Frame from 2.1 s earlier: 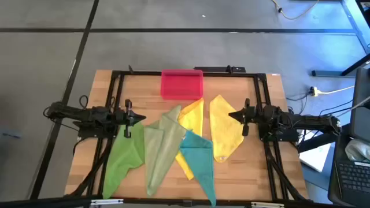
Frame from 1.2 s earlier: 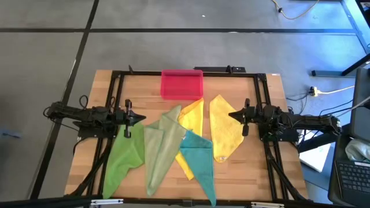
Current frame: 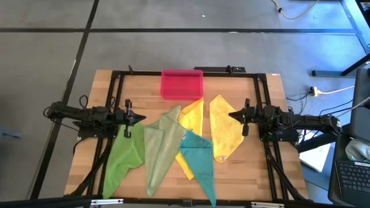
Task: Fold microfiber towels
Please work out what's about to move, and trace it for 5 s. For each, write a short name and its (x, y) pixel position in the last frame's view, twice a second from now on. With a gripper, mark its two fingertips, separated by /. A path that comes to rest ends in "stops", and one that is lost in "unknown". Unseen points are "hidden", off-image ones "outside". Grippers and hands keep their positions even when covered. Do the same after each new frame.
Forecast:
robot's left gripper: (146, 118)/(146, 118) (146, 118)/(146, 118) (146, 115)/(146, 115) (126, 84)/(126, 84) (151, 66)/(151, 66) (172, 70)/(172, 70) (177, 77)/(177, 78) (174, 89)/(176, 92) (171, 94)/(172, 97) (171, 94)/(172, 98) (168, 101)/(170, 104)
robot's right gripper: (228, 115)/(228, 114) (229, 110)/(229, 109) (232, 101)/(233, 101) (238, 83)/(238, 82) (215, 65)/(215, 65) (202, 83)/(202, 82) (205, 95)/(207, 91) (204, 103)/(207, 99) (205, 102)/(208, 98) (206, 107)/(209, 103) (211, 107)/(214, 103)

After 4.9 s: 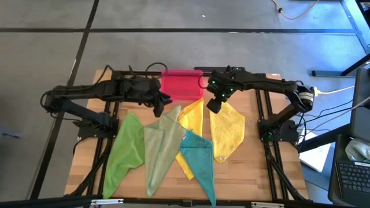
robot's left gripper: (170, 99)/(172, 102) (156, 107)/(159, 111) (157, 118)/(159, 121) (157, 126)/(157, 130) (162, 129)/(161, 132) (161, 132)/(160, 135) (160, 133)/(160, 137) (157, 136)/(157, 139) stops
robot's right gripper: (211, 107)/(214, 103) (211, 111)/(214, 107) (208, 116)/(210, 111) (205, 122)/(206, 118) (204, 123)/(206, 118) (203, 124)/(206, 119) (203, 122)/(206, 117) (203, 122)/(206, 117) (203, 122)/(206, 117) (203, 121)/(206, 115) (200, 130)/(202, 125)

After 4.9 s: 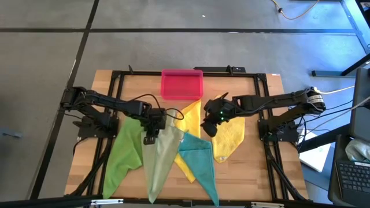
pale green microfiber towel: (160, 150) (160, 150) (160, 149) (162, 145) (165, 136) (168, 127) (174, 123) (176, 123) (174, 122) (170, 122) (170, 122)
robot's left gripper: (157, 137)/(157, 137) (155, 137)/(155, 138) (150, 136)/(150, 136) (147, 128)/(147, 128) (152, 107)/(152, 107) (160, 93)/(160, 93) (168, 97)/(168, 97) (169, 99)/(169, 99) (160, 95)/(160, 95) (157, 93)/(157, 93) (157, 99)/(157, 99)
robot's right gripper: (200, 127)/(203, 122) (200, 133)/(203, 128) (200, 133)/(203, 128) (199, 132)/(202, 128) (191, 131)/(192, 127) (185, 117)/(186, 110) (178, 98)/(178, 89) (170, 103)/(169, 93) (171, 118)/(168, 110) (171, 119)/(169, 111) (166, 105)/(163, 97)

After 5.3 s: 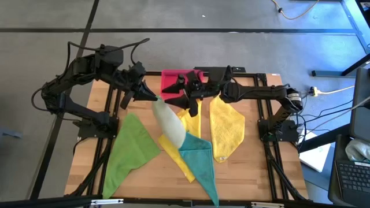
pale green microfiber towel: (170, 122) (172, 123) (168, 122) (167, 122) (169, 124) (169, 125) (170, 126) (167, 123) (163, 122) (159, 136) (163, 137)
robot's left gripper: (157, 99)/(157, 99) (160, 97)/(160, 97) (156, 92)/(156, 92) (155, 103)/(155, 103) (157, 101)/(157, 101) (159, 101)/(159, 101) (155, 96)/(155, 96) (151, 91)/(151, 91) (147, 97)/(147, 97) (136, 112)/(136, 112) (150, 116)/(150, 116)
robot's right gripper: (164, 101)/(162, 91) (165, 111)/(162, 106) (171, 124)/(168, 120) (164, 98)/(162, 93) (165, 108)/(162, 100) (165, 110)/(163, 105) (171, 122)/(171, 122) (176, 134)/(176, 134) (176, 126)/(176, 124) (162, 117)/(160, 113) (161, 115)/(159, 110)

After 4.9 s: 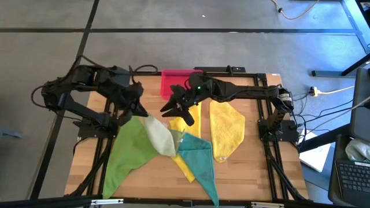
pale green microfiber towel: (162, 138) (165, 138) (162, 144) (155, 151) stops
robot's left gripper: (148, 116)/(148, 116) (155, 115)/(155, 115) (144, 130)/(144, 130) (141, 150)/(141, 150) (140, 154)/(140, 154) (142, 155)/(142, 155) (139, 154)/(139, 154) (137, 150)/(137, 150) (138, 149)/(138, 149) stops
robot's right gripper: (162, 116)/(160, 112) (162, 120)/(160, 115) (181, 137)/(180, 134) (181, 142)/(181, 139) (173, 150)/(173, 147) (159, 150)/(160, 146) (158, 145)/(160, 141) (159, 154)/(160, 149) (159, 149)/(161, 144) (161, 151)/(162, 145) (158, 153)/(159, 148)

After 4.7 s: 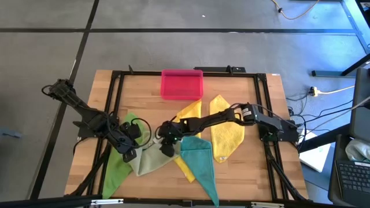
pale green microfiber towel: (153, 152) (153, 152) (153, 151) (153, 151) (153, 149) (153, 135) (154, 105) (165, 124) (168, 130) (169, 131) (170, 134)
robot's left gripper: (139, 147)/(139, 147) (140, 147)/(140, 147) (141, 146)/(141, 146) (142, 143)/(142, 143) (144, 142)/(144, 142) (142, 118)/(142, 118) (127, 86)/(127, 86) (150, 134)/(150, 134) (150, 141)/(150, 141) (147, 146)/(147, 146) (144, 158)/(144, 158)
robot's right gripper: (160, 150)/(162, 144) (155, 156)/(156, 151) (153, 155)/(154, 150) (151, 153)/(152, 150) (152, 153)/(152, 152) (156, 139)/(156, 139) (165, 94)/(165, 94) (183, 137)/(183, 137) (193, 150)/(193, 148) (202, 155)/(201, 151) (205, 156)/(204, 152)

